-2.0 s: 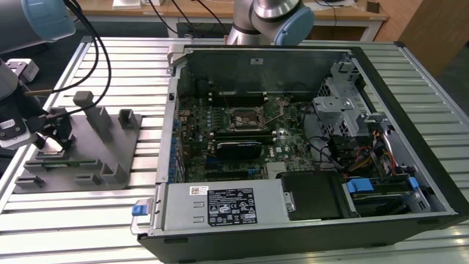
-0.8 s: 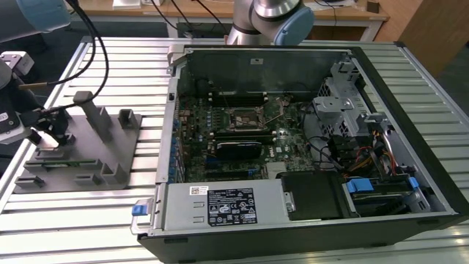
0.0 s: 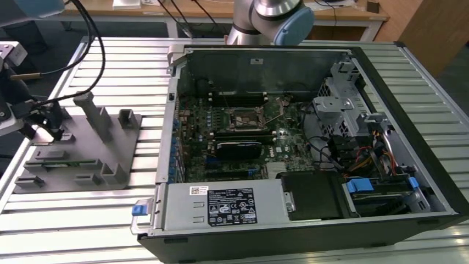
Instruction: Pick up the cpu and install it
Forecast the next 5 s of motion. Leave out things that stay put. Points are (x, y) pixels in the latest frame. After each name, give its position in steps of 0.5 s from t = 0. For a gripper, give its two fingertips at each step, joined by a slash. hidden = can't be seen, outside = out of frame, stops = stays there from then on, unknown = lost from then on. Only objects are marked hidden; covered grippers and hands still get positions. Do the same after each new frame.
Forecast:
square silver CPU: (41, 136) (38, 133) (35, 130) (32, 127) (28, 123) (24, 119) (19, 113) (14, 107) (8, 100) (3, 93) (1, 86)
gripper: (68, 141)/(47, 141) (65, 138)/(44, 138) (63, 135)/(41, 135) (60, 132)/(39, 133) (57, 128)/(35, 129) (54, 124)/(32, 125) (51, 120)/(28, 121) (46, 114)/(23, 115) (41, 108)/(17, 109) (36, 102)/(11, 103) (31, 95)/(5, 96)

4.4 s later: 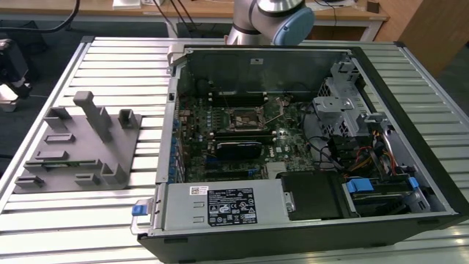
square silver CPU: (3, 94) (1, 87) (0, 83) hidden hidden hidden hidden hidden hidden (26, 73) (37, 73)
gripper: (37, 103)/(12, 104) (32, 97)/(6, 97) (26, 90)/outside (22, 84)/outside (22, 84)/outside (26, 84)/outside (33, 84)/(6, 85) (42, 84)/(15, 85) (51, 84)/(25, 85) (62, 84)/(35, 85) (71, 84)/(44, 85)

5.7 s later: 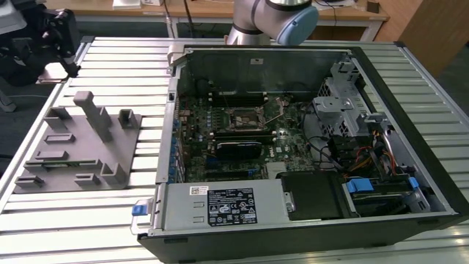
square silver CPU: (53, 73) (60, 73) (68, 73) (78, 73) (85, 73) (99, 73) (114, 74) (129, 75) (144, 76) (158, 76) (172, 78)
gripper: (83, 83)/(56, 84) (90, 83)/(64, 84) (96, 83)/(70, 84) (105, 83)/(79, 84) (111, 83)/(85, 84) (124, 83)/(98, 84) (137, 84)/(112, 85) (150, 84)/(125, 85) (164, 85)/(139, 86) (177, 86)/(152, 87) (189, 87)/(165, 88)

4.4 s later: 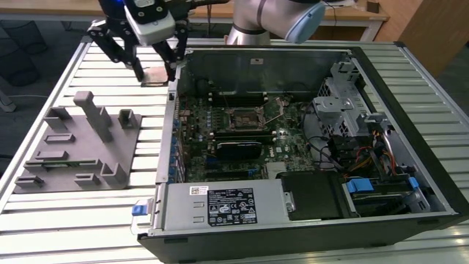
square silver CPU: (155, 76) (169, 77) (182, 79) (196, 80) (209, 81) (221, 83) (230, 84) (233, 84) (236, 84) (245, 87) (250, 88)
gripper: (174, 86)/(149, 87) (186, 86)/(162, 87) (199, 87)/(175, 88) (211, 88)/(187, 89) (223, 89)/(199, 90) (234, 91)/(211, 92) (244, 91)/(221, 92) (246, 91)/(223, 92) (247, 91)/(224, 92) (255, 94)/(233, 95) (263, 95)/(242, 96)

